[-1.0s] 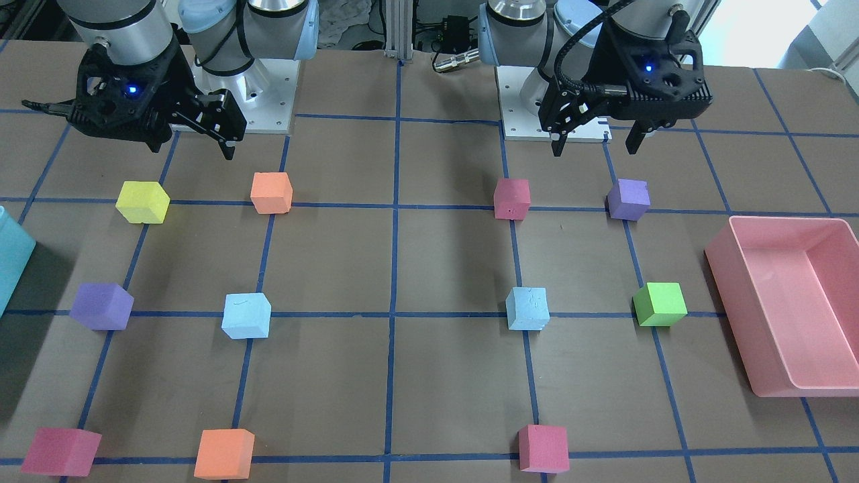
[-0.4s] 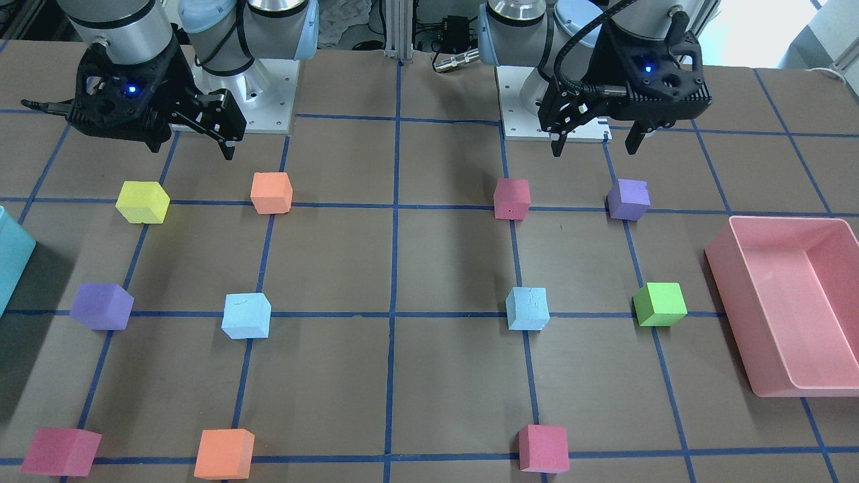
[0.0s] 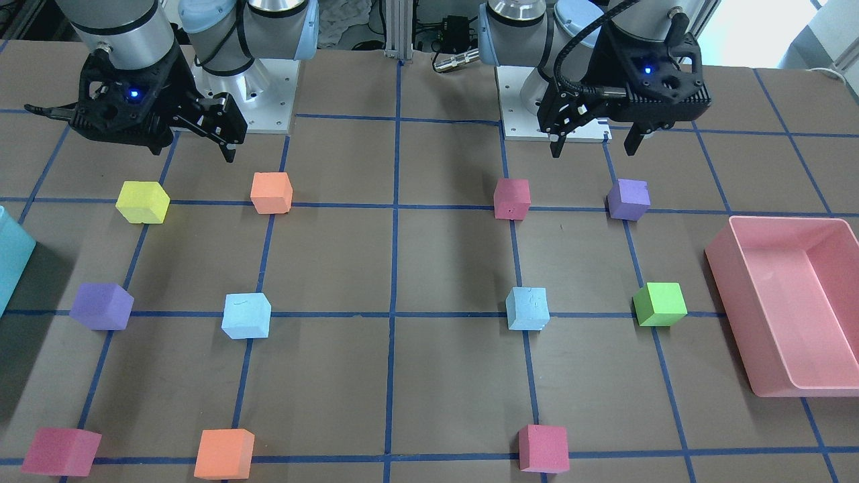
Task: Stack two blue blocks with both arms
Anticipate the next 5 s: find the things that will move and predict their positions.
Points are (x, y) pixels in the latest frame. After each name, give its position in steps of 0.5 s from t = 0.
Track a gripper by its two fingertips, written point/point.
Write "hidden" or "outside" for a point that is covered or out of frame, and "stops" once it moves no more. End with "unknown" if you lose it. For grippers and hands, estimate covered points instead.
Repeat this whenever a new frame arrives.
light blue block: (247, 315) (247, 315) (247, 315) (247, 315) (247, 315) (259, 310) (315, 283) (372, 256) (392, 247) stops
light blue block: (528, 309) (528, 309) (528, 309) (528, 309) (528, 309) (528, 309) (528, 309) (528, 309) (531, 309) (537, 309) (512, 291)
robot's left gripper: (624, 152)/(556, 155) (623, 153)/(555, 155) (622, 180)/(555, 182) (602, 254)/(541, 256) (582, 293)/(527, 296) (566, 302)/(515, 304) (555, 306)/(507, 305) (551, 304)/(506, 302) (544, 307)/(516, 306) (554, 305)/(525, 305) (558, 288)/(527, 287)
robot's right gripper: (229, 159)/(163, 152) (233, 220)/(169, 214) (244, 301)/(184, 296) (260, 324)/(206, 321) (270, 314)/(221, 311) (266, 312)/(235, 310) (347, 281)/(317, 277) (402, 248)/(374, 243) (407, 242)/(380, 238) (412, 246)/(377, 241) (410, 251)/(365, 244)

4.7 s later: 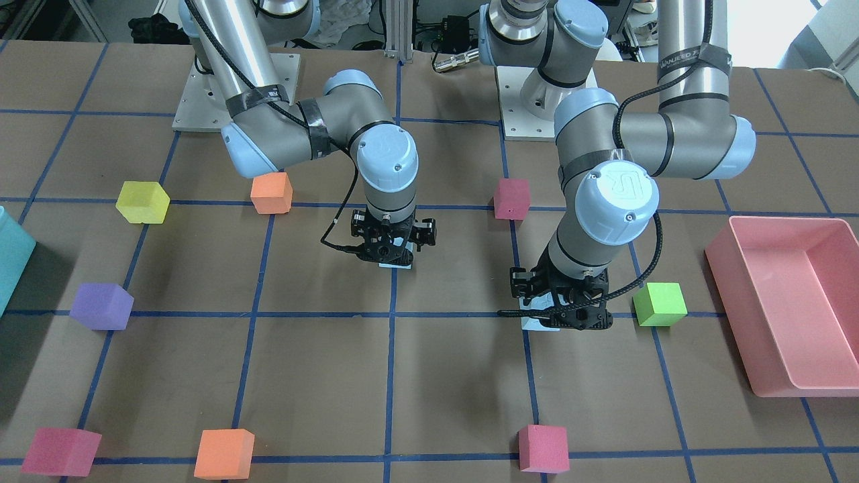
light blue block: (538, 309) (501, 284) (463, 259) (434, 244) (414, 242) (395, 239) (394, 234) (396, 229) stops
robot's left gripper: (558, 303)/(528, 302) (557, 279)/(526, 278) (505, 253)/(473, 253) (441, 234)/(411, 234) (411, 231)/(382, 231) (407, 237)/(379, 235) (405, 228)/(377, 226) (410, 222)/(382, 220) (411, 225)/(384, 224) (419, 225)/(377, 223) (448, 224)/(394, 224)
robot's right gripper: (413, 246)/(373, 241) (402, 253)/(356, 247) (341, 252)/(288, 245) (274, 225)/(216, 216) (254, 204)/(192, 194) (229, 188)/(162, 179) (217, 178)/(150, 168) (233, 162)/(168, 155) (236, 156)/(171, 150) stops

